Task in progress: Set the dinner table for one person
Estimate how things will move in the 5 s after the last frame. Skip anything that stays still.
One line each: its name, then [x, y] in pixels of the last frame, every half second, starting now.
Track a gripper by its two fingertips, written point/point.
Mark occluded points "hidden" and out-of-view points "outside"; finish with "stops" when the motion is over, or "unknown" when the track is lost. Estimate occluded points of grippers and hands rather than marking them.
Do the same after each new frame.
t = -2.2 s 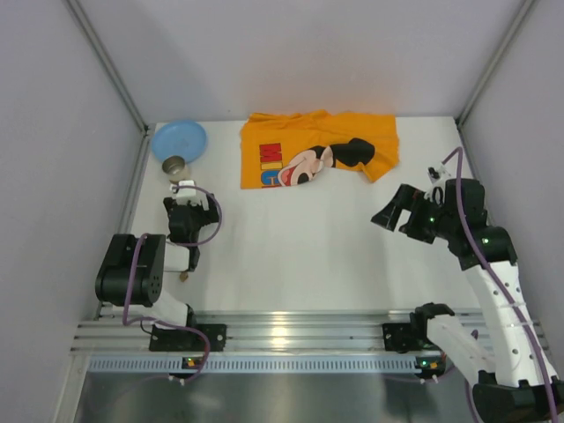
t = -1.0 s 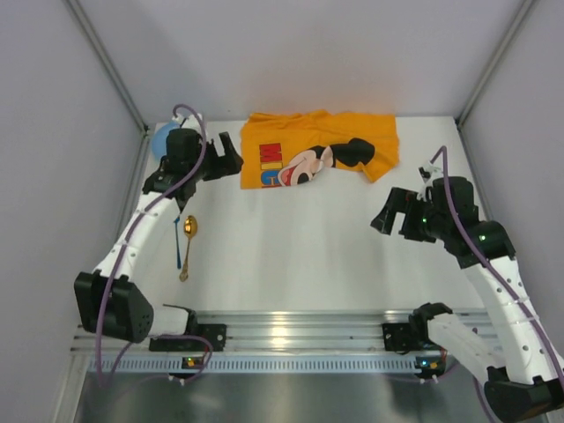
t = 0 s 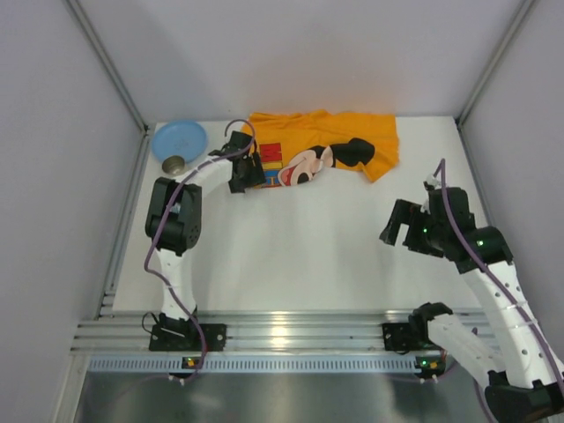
orange Mickey Mouse placemat: [319, 147] [321, 146] [321, 147] [321, 149] [320, 158] [320, 178] [321, 201] [319, 208] [316, 208] [312, 211] [312, 212]
robot's left gripper: [244, 191]/[262, 185] [258, 175]/[258, 175] [265, 185]/[265, 185] [260, 191]/[260, 191] [251, 192]/[251, 192] [242, 205]/[242, 205] [238, 237]/[256, 230] [245, 227]/[273, 218] [255, 208]/[280, 201] [242, 208]/[266, 199] [214, 197]/[242, 187]
robot's right gripper: [383, 236]/[415, 244] [379, 198]/[406, 213] [375, 168]/[387, 190] [363, 173]/[363, 174] [374, 192]/[375, 192] [389, 227]/[390, 228] [406, 236]/[429, 251] [395, 217]/[398, 219] [371, 220]/[371, 220] [361, 228]/[361, 228] [363, 214]/[378, 226]

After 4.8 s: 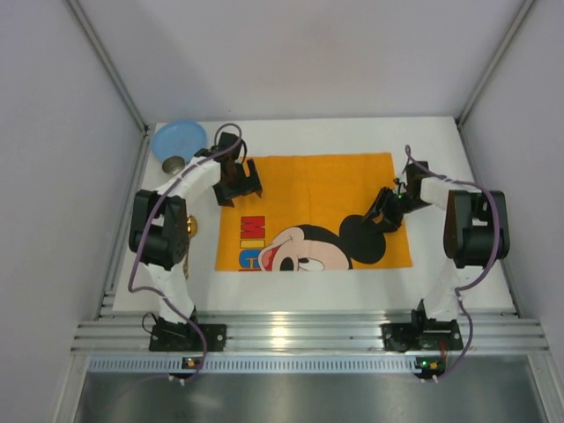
gold spoon: [188, 246] [188, 246] [188, 246] [188, 246] [188, 246] [188, 246] [188, 246] [191, 244] [197, 230] [203, 213] [217, 200]
robot's left gripper: [234, 205]/[259, 196] [198, 227]/[228, 216] [182, 238]/[210, 222] [188, 248]/[218, 235] [185, 245]/[216, 233] [184, 245]/[213, 237] [184, 248]/[207, 241] [188, 240]/[201, 235] [195, 224]/[198, 224] [201, 211]/[201, 211] [218, 188]/[218, 188]
robot's right gripper: [361, 222]/[370, 231] [365, 212]/[384, 225] [374, 223]/[395, 237] [391, 189]/[414, 204] [387, 182]/[411, 195] [375, 203]/[394, 214] [378, 209]/[400, 219] [384, 206]/[409, 216] [387, 206]/[414, 216] [390, 207]/[419, 214] [393, 214]/[422, 218]

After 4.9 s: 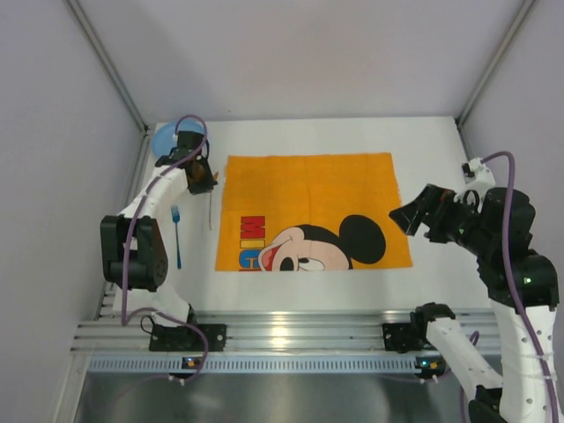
gold spoon: [211, 198] [249, 212] [255, 214] [255, 216] [255, 215] [255, 209] [290, 201] [341, 207] [364, 213] stops
robot's left gripper: [211, 190]/[211, 190] [258, 191]/[258, 191] [260, 199]/[267, 198] [252, 209]/[257, 209] [256, 211]/[256, 211] [254, 210]/[254, 210] [273, 191]/[273, 191] [351, 205]/[351, 205] [366, 207]/[367, 207] [339, 189]/[353, 186] [188, 229]/[200, 223]
robot's right gripper: [392, 212]/[422, 216] [399, 225]/[430, 226] [408, 235]/[441, 237] [409, 235]/[443, 239] [403, 235]/[436, 241] [402, 232]/[434, 238] [402, 237]/[435, 240] [414, 245]/[448, 243] [422, 244]/[457, 242] [412, 248]/[447, 248] [393, 236]/[426, 237]

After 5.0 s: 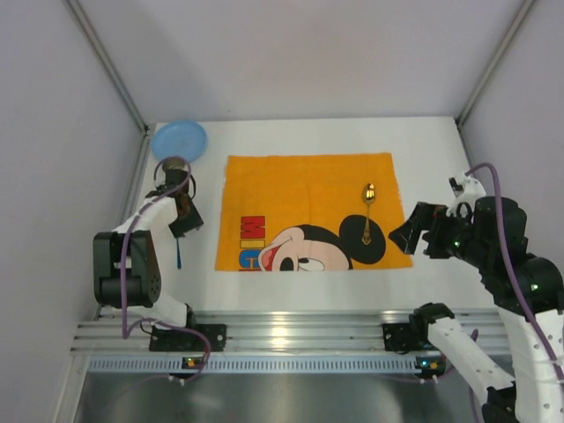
blue fork: [177, 235] [177, 235] [178, 234] [182, 230] [215, 220] [248, 210] stops
metal cup: [175, 171] [175, 171] [175, 171] [175, 171] [175, 171] [175, 171] [175, 171] [175, 171] [175, 171] [183, 164] [274, 147]
robot's left gripper: [184, 235]/[196, 229] [169, 236]/[181, 231] [176, 231]/[180, 229] [180, 223]/[180, 223] [221, 200]/[221, 200] [249, 203]/[249, 203] [232, 202]/[254, 199] [161, 171]/[181, 159] [161, 183]/[177, 169] [173, 167]/[173, 167] [257, 143]/[257, 143]
robot's right gripper: [391, 233]/[423, 234] [385, 231]/[416, 234] [384, 229]/[414, 232] [384, 227]/[414, 229] [390, 235]/[421, 237] [400, 247]/[432, 250] [398, 244]/[430, 248] [395, 234]/[427, 239] [390, 222]/[423, 228] [387, 214]/[420, 220] [379, 204]/[410, 209]

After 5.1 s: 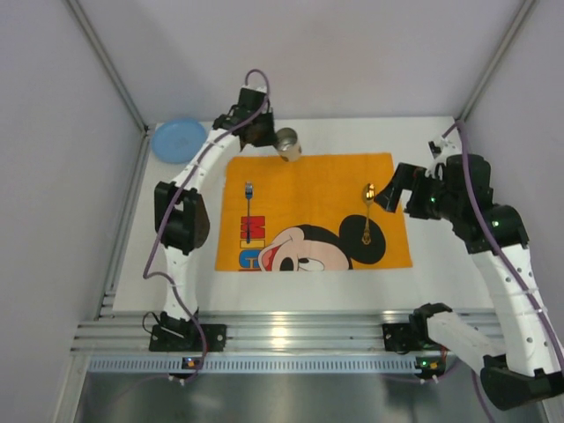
metal cup: [287, 145] [325, 178] [358, 209] [356, 216] [358, 195] [363, 154] [366, 160] stops
robot's left gripper: [275, 142]/[276, 142] [338, 188]/[338, 188] [347, 199]/[347, 199] [344, 204]/[351, 206] [328, 182]/[363, 190] [223, 153]/[252, 145] [203, 164]/[227, 152] [186, 163]/[207, 148] [176, 165]/[193, 147] [166, 173]/[174, 150] [171, 153]/[171, 152]
robot's right gripper: [376, 198]/[407, 203] [360, 191]/[385, 194] [363, 209]/[377, 211] [369, 215]/[369, 215] [372, 194]/[373, 194] [375, 150]/[376, 150] [377, 159]/[379, 159] [364, 158]/[388, 165] [382, 159]/[410, 168] [384, 196]/[412, 205] [386, 207]/[415, 218]

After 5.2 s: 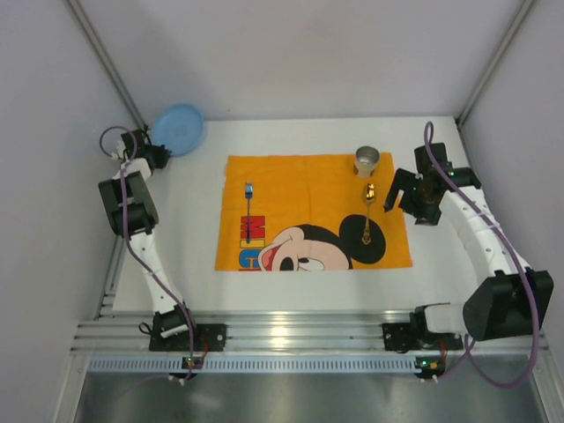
blue plate: [177, 130] [219, 137] [271, 152] [302, 200] [309, 211] stops
robot's left gripper: [171, 153]/[171, 152] [190, 154]/[190, 154] [258, 167]/[258, 167] [277, 204]/[278, 204] [268, 214]/[293, 206] [205, 169]/[236, 161] [188, 231]/[215, 232] [182, 208]/[207, 204] stops
robot's right gripper: [388, 210]/[416, 221] [392, 218]/[421, 229] [399, 241]/[428, 252] [407, 258]/[437, 268] [406, 260]/[437, 269] [419, 232]/[453, 238] [438, 248]/[470, 253] [425, 218]/[457, 223] [400, 174]/[432, 180] [387, 205]/[417, 201] [392, 201]/[421, 199]

